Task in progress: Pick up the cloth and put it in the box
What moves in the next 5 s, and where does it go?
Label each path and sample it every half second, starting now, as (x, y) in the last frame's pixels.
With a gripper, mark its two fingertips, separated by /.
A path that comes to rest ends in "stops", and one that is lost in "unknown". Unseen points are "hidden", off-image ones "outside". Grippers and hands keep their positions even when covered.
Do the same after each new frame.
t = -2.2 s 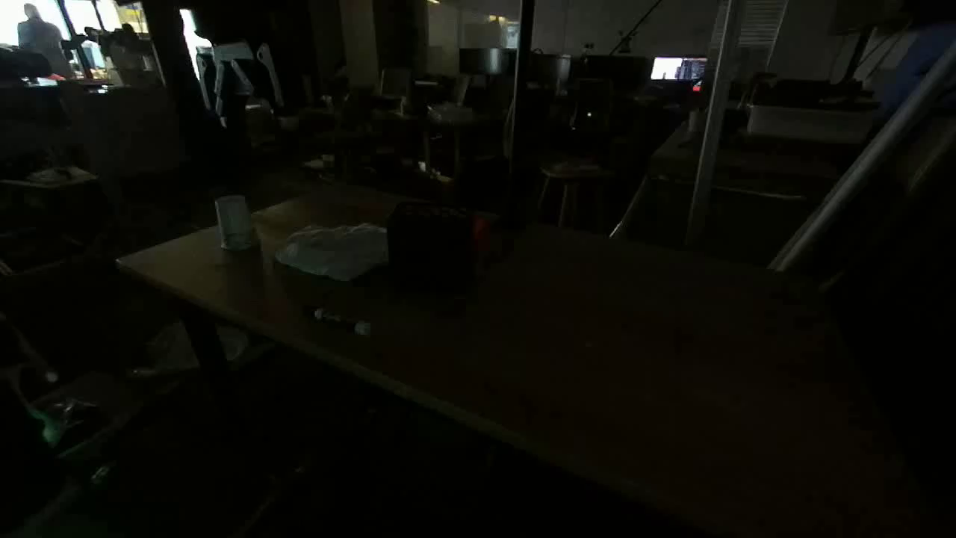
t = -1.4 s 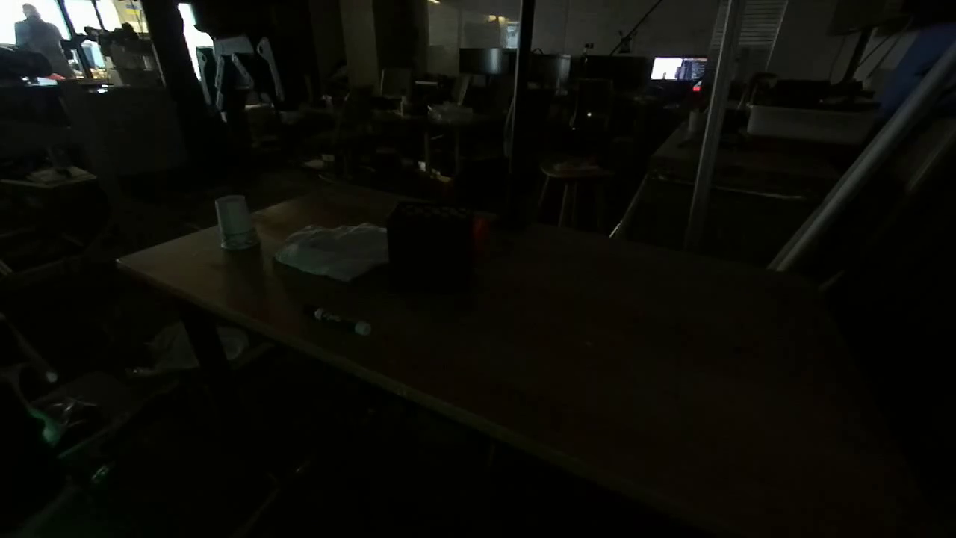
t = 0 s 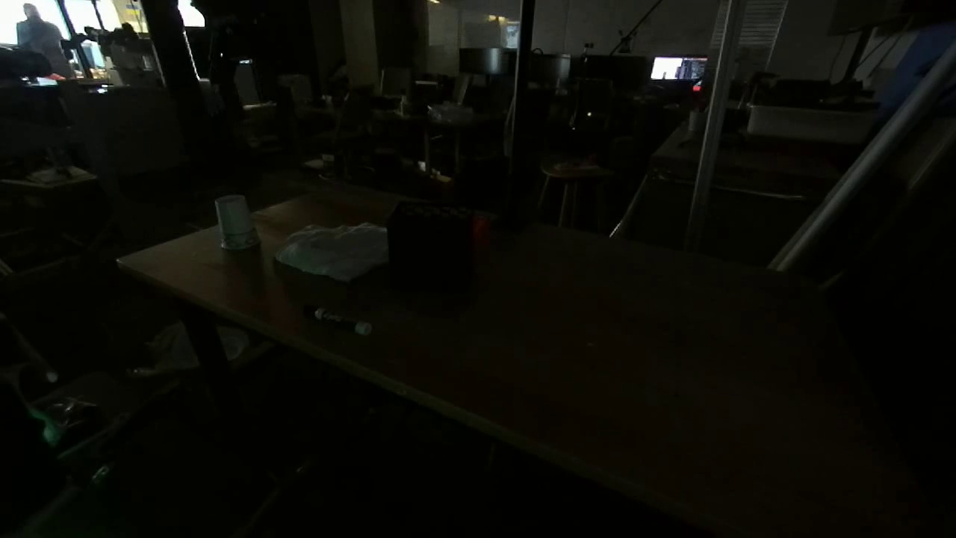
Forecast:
white cloth: (335, 250) (335, 250) (335, 250) (335, 250) (330, 249) (324, 248) (318, 247) (340, 214) (368, 182) (437, 161) (445, 196)
black robot gripper: (223, 120)/(261, 117) (274, 110)/(315, 110) (305, 142)/(348, 143) (316, 191)/(361, 194) (321, 212)/(355, 215) (324, 226)/(345, 228) (327, 239)/(335, 241) (343, 197)/(351, 200) (366, 158)/(373, 161) (430, 135)/(437, 138) (447, 172)/(454, 175)

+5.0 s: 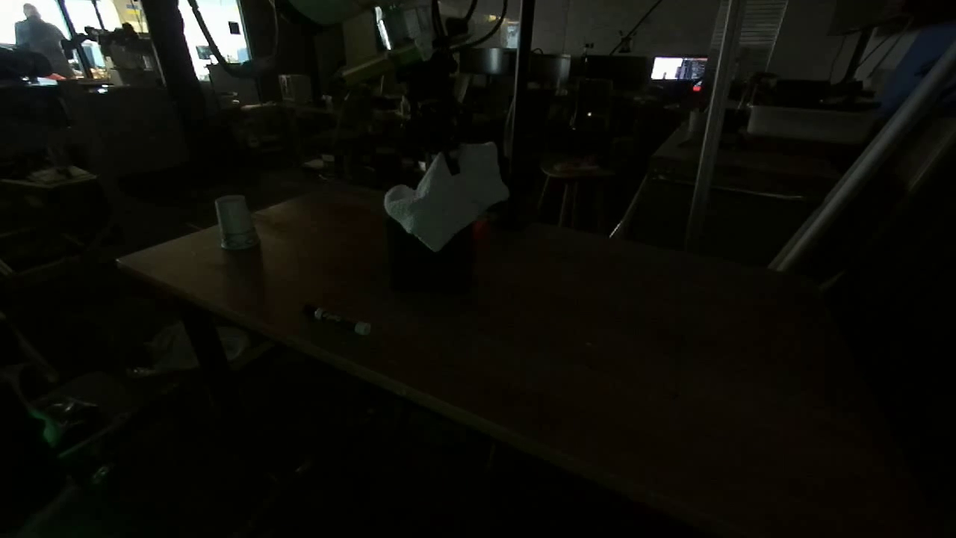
white cloth: (445, 196) (439, 213) (431, 224) (409, 223) (395, 216) (382, 216) (365, 217) (360, 212) (378, 160) (370, 146) (362, 146)
black box: (432, 247) (427, 250) (422, 255) (410, 252) (403, 248) (393, 247) (377, 244) (373, 236) (393, 184) (386, 173) (381, 173)
black robot gripper: (447, 172)/(454, 175) (442, 192)/(450, 195) (436, 206)/(443, 209) (414, 205)/(421, 208) (398, 210)/(405, 213) (385, 232)/(393, 234) (368, 244)/(376, 245) (357, 237)/(364, 239) (379, 187)/(387, 188) (370, 165)/(378, 167) (364, 164)/(371, 166)

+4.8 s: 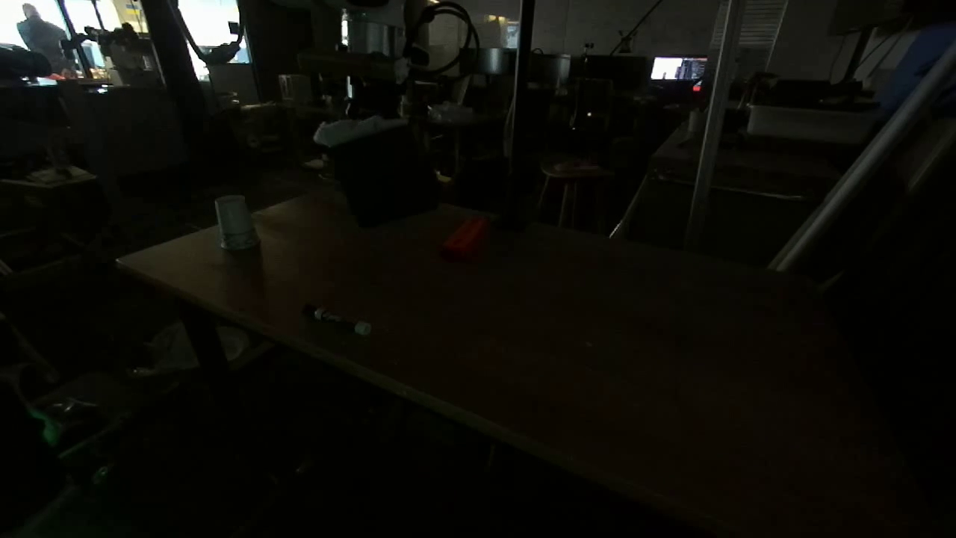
white cloth: (363, 146) (362, 146) (362, 150) (363, 153) (363, 165) (367, 203) (369, 215) stops
black box: (381, 173) (381, 172) (380, 176) (378, 181) (376, 193) (376, 228) (376, 239) stops
black robot gripper: (364, 164)/(372, 166) (363, 164)/(371, 166) (363, 167)/(370, 168) (363, 170)/(370, 171) (358, 170)/(372, 172) (344, 162)/(384, 165) (338, 158)/(387, 161) (345, 160)/(381, 162) (357, 165)/(371, 166) (366, 184)/(374, 186) (372, 212)/(379, 214)

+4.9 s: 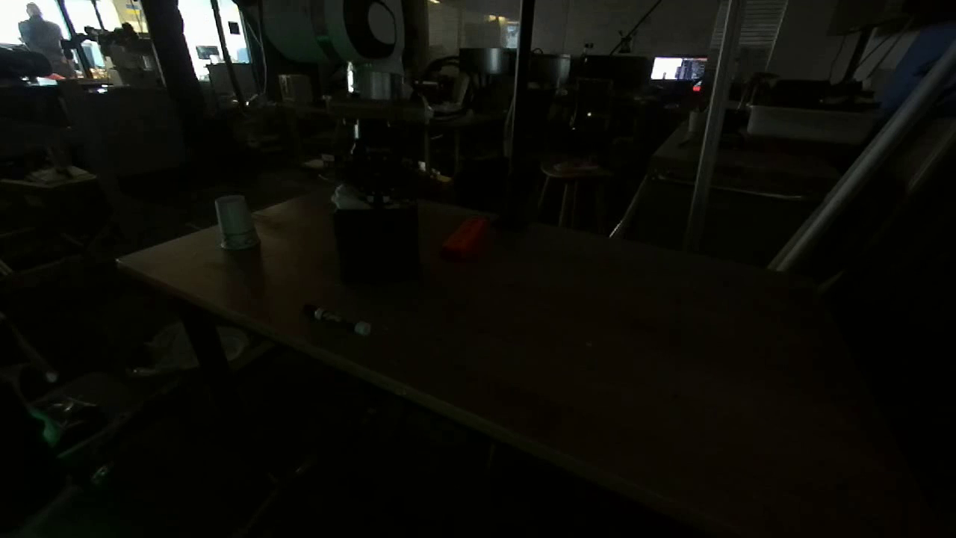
black robot gripper: (373, 208)/(381, 209) (361, 240)/(368, 241) (358, 226)/(366, 227) (357, 209)/(364, 210) (348, 189)/(355, 190) (324, 170)/(331, 172) (317, 171)/(325, 172) (324, 180)/(332, 182) (335, 192)/(342, 193) (345, 195)/(353, 196) (347, 205)/(354, 207)

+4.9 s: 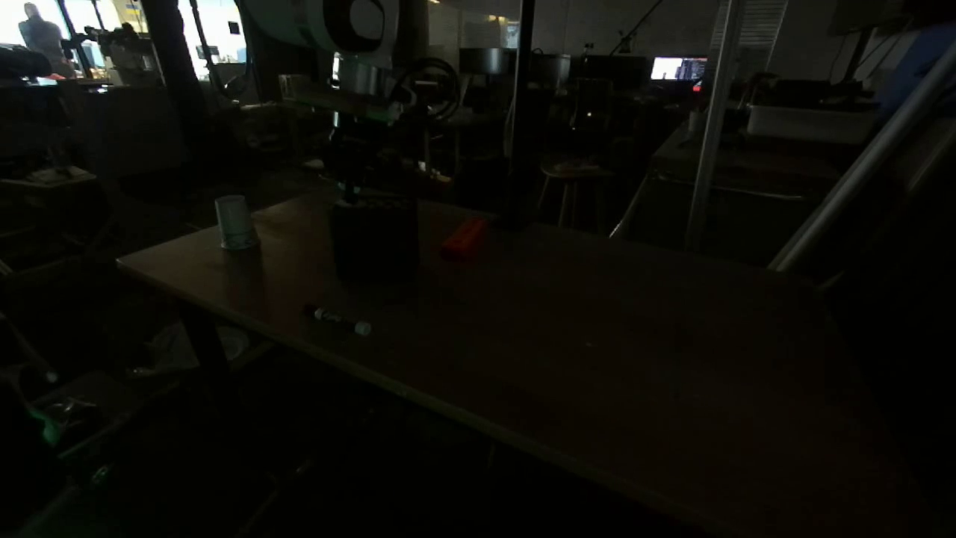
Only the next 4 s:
black robot gripper: (347, 203)/(354, 205) (349, 217)/(357, 219) (348, 225)/(356, 227) (346, 233)/(354, 235) (344, 241)/(351, 244) (342, 240)/(349, 243) (348, 224)/(355, 227) (353, 192)/(360, 194) (361, 159)/(368, 162)

